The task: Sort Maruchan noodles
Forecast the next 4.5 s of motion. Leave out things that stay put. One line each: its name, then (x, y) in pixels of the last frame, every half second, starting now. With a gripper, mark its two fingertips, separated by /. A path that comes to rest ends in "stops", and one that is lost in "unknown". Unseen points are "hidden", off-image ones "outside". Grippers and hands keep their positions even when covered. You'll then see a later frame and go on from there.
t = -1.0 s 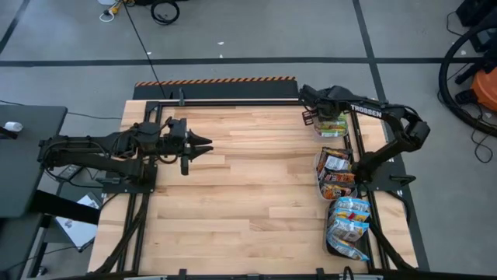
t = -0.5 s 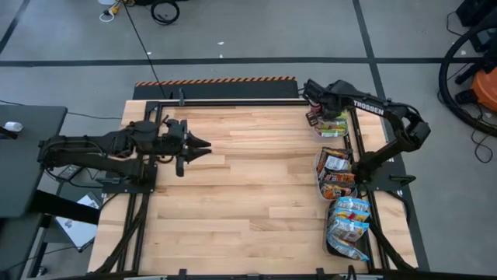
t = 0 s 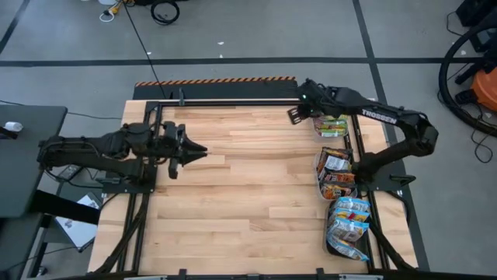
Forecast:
robot's left gripper: (208, 150)/(207, 154) (209, 160)/(209, 161) (211, 156)/(211, 158) (194, 168)/(194, 170) (194, 161)/(193, 163) (192, 172)/(192, 174) stops
robot's right gripper: (302, 111)/(306, 109) (270, 141)/(270, 141) (288, 139)/(288, 137) (310, 164)/(309, 163) (323, 180)/(322, 179) stops

